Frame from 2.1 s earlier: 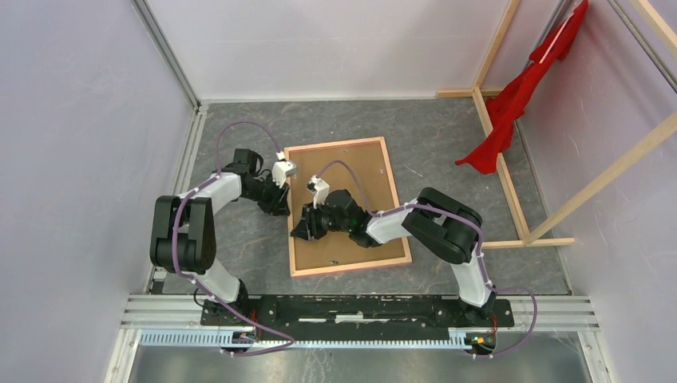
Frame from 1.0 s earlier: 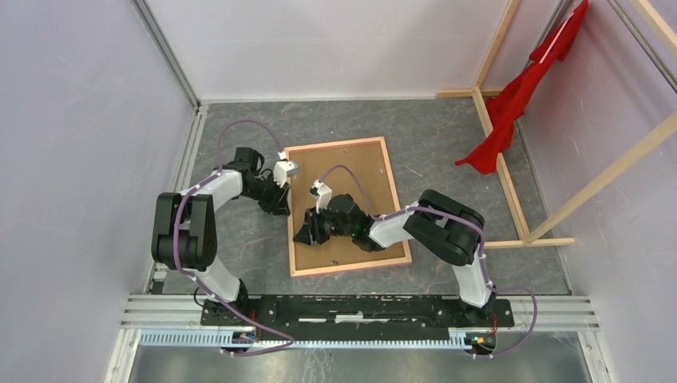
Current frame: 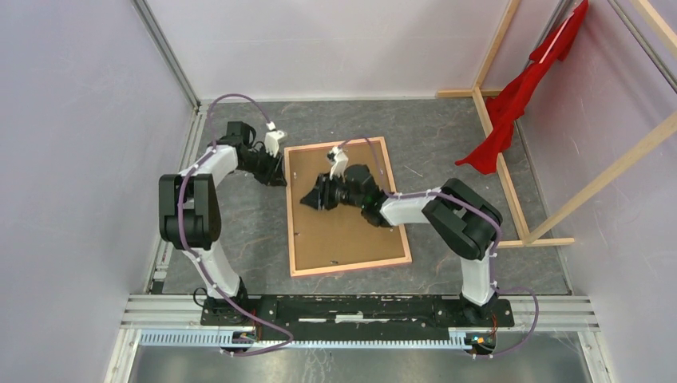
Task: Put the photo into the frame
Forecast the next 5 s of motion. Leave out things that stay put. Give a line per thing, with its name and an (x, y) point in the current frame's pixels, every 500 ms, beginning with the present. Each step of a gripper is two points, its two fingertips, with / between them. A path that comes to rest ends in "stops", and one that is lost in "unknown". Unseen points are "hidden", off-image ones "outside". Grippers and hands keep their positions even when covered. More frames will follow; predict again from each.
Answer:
wooden picture frame with brown backing: (343, 205) (344, 205) (348, 205) (354, 206) stops
robot's left gripper: (283, 182)/(287, 184) (287, 178)/(290, 179) (293, 176)/(294, 176) (301, 177)/(302, 178) stops
robot's right gripper: (301, 201)/(307, 199) (304, 178)/(311, 176) (307, 174)/(314, 172) (307, 169)/(314, 167) (308, 171)/(314, 169) (306, 173)/(312, 171) (307, 174)/(313, 172) (309, 178)/(314, 177) (305, 174)/(311, 174) stops

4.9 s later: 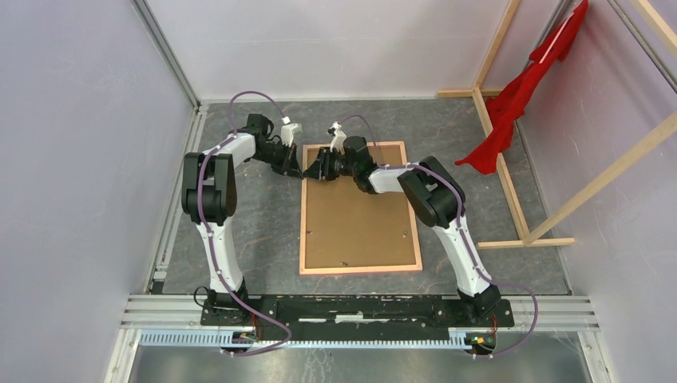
wooden picture frame with brown backing: (357, 207) (358, 207) (358, 207) (358, 207) (358, 207) (358, 207) (358, 207) (358, 207) (356, 205) (354, 201) (343, 195)
robot's left gripper: (303, 178)/(303, 178) (304, 177)/(304, 177) (304, 177)/(304, 177) (304, 177)/(304, 177) (304, 177)/(304, 177) (304, 177)/(304, 177) (304, 177)/(304, 177) (301, 181)/(302, 182) (292, 213)/(295, 217) (299, 225)/(302, 231) (312, 247)/(314, 267)
robot's right gripper: (305, 173)/(310, 173) (306, 166)/(310, 166) (313, 166)/(318, 165) (309, 167)/(314, 166) (307, 169)/(312, 167) (307, 173)/(312, 171) (306, 173)/(310, 171) (314, 164)/(327, 160) (398, 164)/(421, 168) (376, 158)/(396, 163) (330, 142)/(350, 143)

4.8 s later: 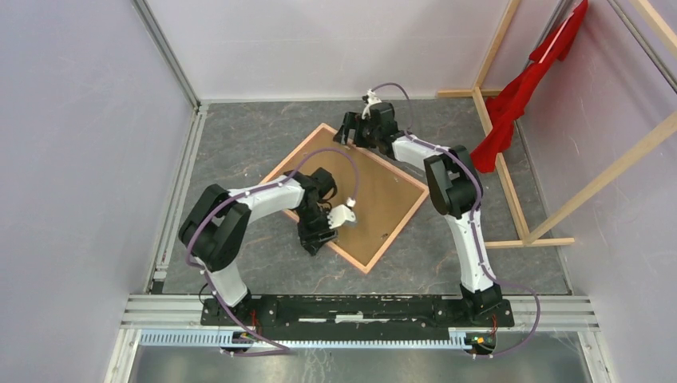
robot's left gripper: (312, 242)/(314, 254) (306, 217)/(310, 236) (259, 160)/(264, 164) (268, 181)/(270, 183) (270, 221)/(271, 223) (265, 207)/(268, 211) (277, 205)/(279, 206) stops
robot's right gripper: (334, 140)/(353, 141) (353, 131)/(374, 134) (394, 194)/(418, 197) (396, 222)/(418, 226) (396, 192)/(419, 197) (401, 164)/(425, 168) (338, 185)/(353, 183) (291, 195)/(298, 194) (287, 199)/(294, 197) (283, 196)/(290, 195) (282, 196)/(288, 195)

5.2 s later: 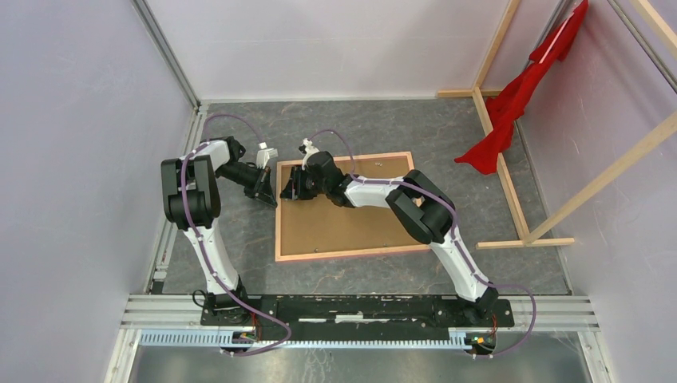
wooden picture frame with brown backing: (348, 206) (348, 206) (348, 206) (348, 206) (348, 206) (349, 206) (346, 198) (340, 193) (340, 193) (340, 193) (349, 193)
robot's left gripper: (277, 205)/(277, 205) (277, 205)/(277, 205) (277, 205)/(277, 205) (277, 205)/(277, 205) (271, 213)/(271, 213) (273, 226)/(273, 226) (281, 241)/(282, 242) (292, 250)/(293, 255) (260, 169)/(262, 171) (266, 185)/(268, 186) (282, 219)/(283, 220)
robot's right gripper: (281, 196)/(288, 195) (278, 196)/(284, 196) (277, 198)/(282, 198) (277, 191)/(285, 191) (359, 159)/(381, 162) (401, 185)/(426, 190) (371, 148)/(394, 152) (364, 136)/(387, 138) (390, 168)/(414, 172) (386, 210)/(407, 215) (386, 172)/(408, 178)

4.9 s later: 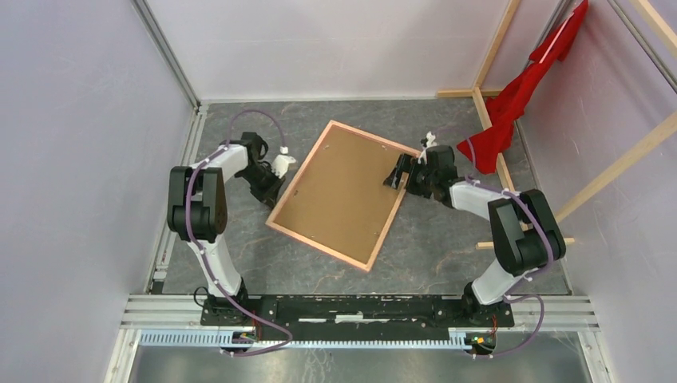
robot's left gripper: (275, 208)/(276, 209) (283, 213)/(285, 215) (296, 211)/(298, 212) (299, 212)/(299, 212) (299, 212)/(299, 212) (299, 212)/(299, 212) (299, 212)/(299, 212) (299, 212)/(299, 212) (298, 212)/(298, 212) (298, 204)/(298, 204) (304, 182)/(305, 182)
robot's right gripper: (384, 183)/(405, 189) (394, 167)/(416, 171) (349, 196)/(366, 193) (316, 210)/(329, 207) (305, 211)/(316, 208) (301, 210)/(312, 207) (300, 211)/(310, 208) (298, 210)/(308, 207) (296, 210)/(306, 206) (316, 188)/(325, 185) (331, 161)/(342, 160)

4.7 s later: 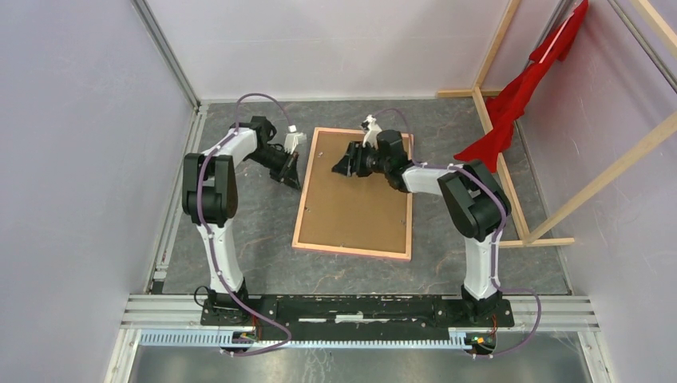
robot's right gripper: (332, 170)/(343, 169) (328, 158)/(339, 158) (316, 153)/(327, 152) (313, 154)/(324, 153) (313, 153)/(322, 153) (318, 154)/(328, 154) (314, 161)/(323, 161) (314, 160)/(324, 159) stops

